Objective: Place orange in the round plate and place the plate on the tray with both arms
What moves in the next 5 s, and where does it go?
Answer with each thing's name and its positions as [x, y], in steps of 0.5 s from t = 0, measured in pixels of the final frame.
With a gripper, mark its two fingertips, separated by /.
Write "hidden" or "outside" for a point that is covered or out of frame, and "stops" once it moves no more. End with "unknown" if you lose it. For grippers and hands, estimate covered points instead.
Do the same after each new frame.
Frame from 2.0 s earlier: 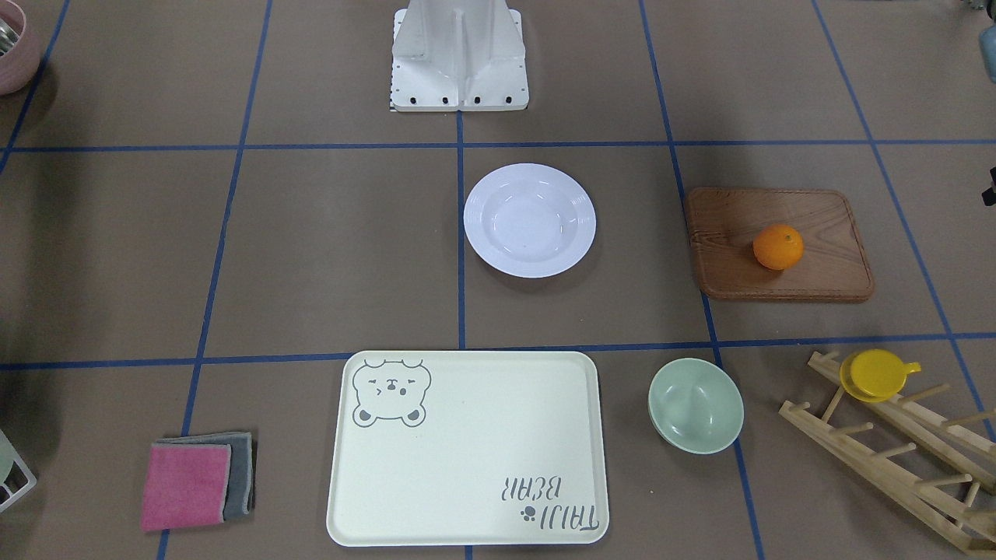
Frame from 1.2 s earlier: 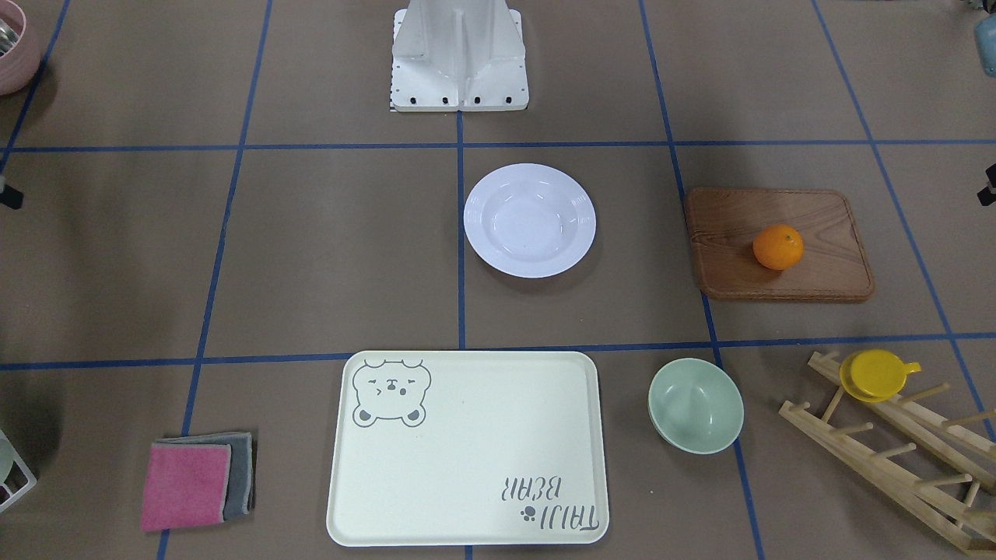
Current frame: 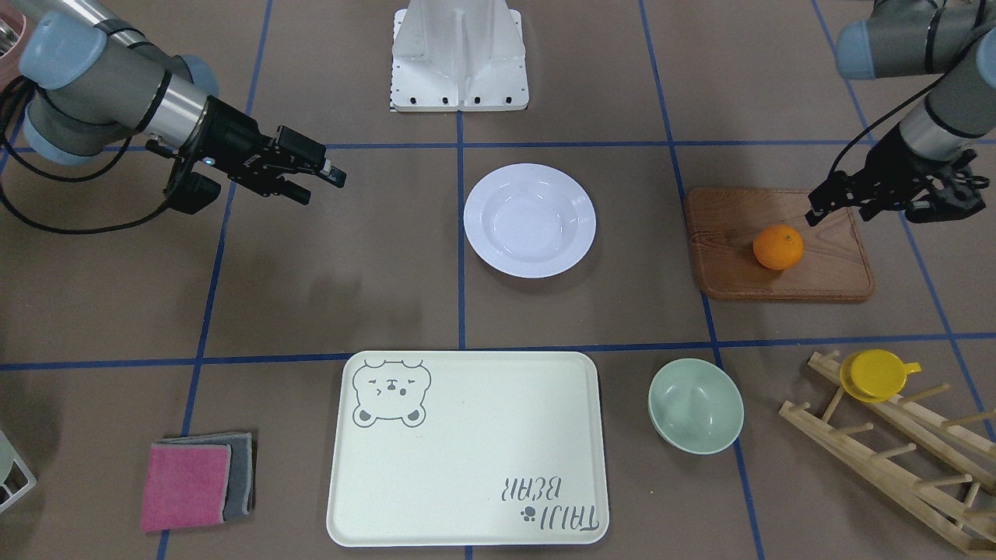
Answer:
orange: [778, 247] [778, 247] [778, 248] [776, 248] [743, 245] [681, 237] [626, 230] [591, 227] [557, 225] [543, 225] [542, 227]
robot's left gripper: [853, 220]/[802, 225] [819, 246]/[770, 252] [807, 253]/[760, 258] [801, 249]/[754, 254] [791, 247]/[749, 252] [737, 238]/[700, 244] [633, 223]/[594, 231] [579, 210]/[540, 217] [567, 218]/[529, 224] [573, 215]/[525, 221] [597, 214]/[547, 218]
robot's right gripper: [352, 179]/[319, 197] [374, 169]/[344, 187] [386, 165]/[355, 183] [394, 162]/[364, 180] [414, 156]/[383, 174] [444, 167]/[413, 186] [463, 194]/[431, 210] [476, 199]/[443, 214] [480, 194]/[449, 211] [485, 194]/[454, 211] [494, 194]/[464, 209]

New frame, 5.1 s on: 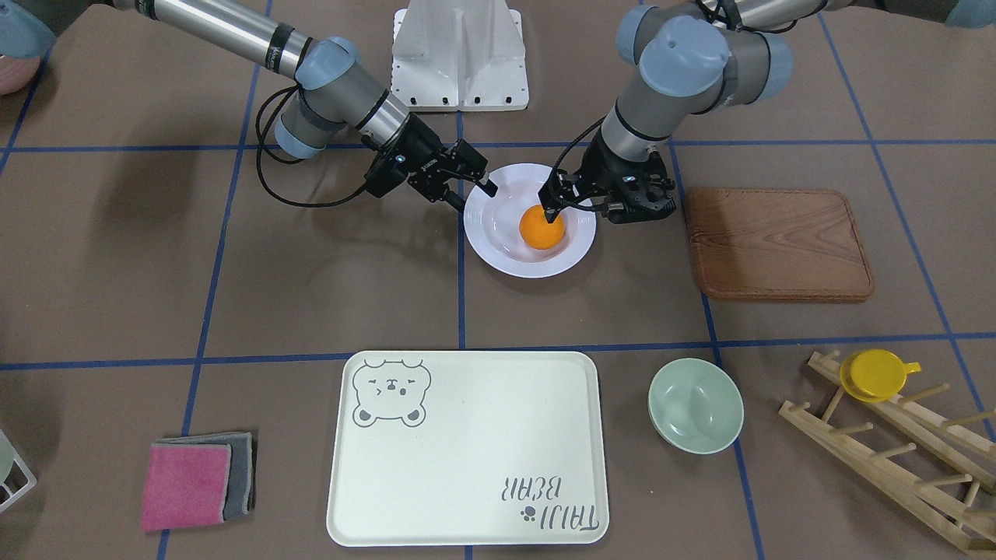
orange: [542, 227] [552, 234] [563, 241] [570, 256] [543, 333] [516, 410] [499, 452] [492, 446] stops
white round plate: [529, 219] [537, 225] [545, 231] [550, 244] [527, 317] [505, 390] [489, 430] stops
robot's left gripper: [601, 213]/[551, 218] [644, 215]/[593, 217] [672, 218]/[621, 219] [738, 230]/[684, 225] [839, 250]/[780, 238] [863, 258]/[803, 244] [866, 258]/[806, 245] [873, 260]/[812, 247] [907, 259]/[845, 245] [986, 244]/[923, 233] outside/[955, 228]
robot's right gripper: [494, 193]/[465, 209] [499, 194]/[490, 199] [502, 189]/[500, 190] [499, 211]/[498, 212] [484, 311]/[484, 311] [474, 357]/[473, 356] [466, 370]/[465, 369] [447, 348]/[413, 340] [335, 269]/[273, 277] [167, 246]/[87, 255] outside

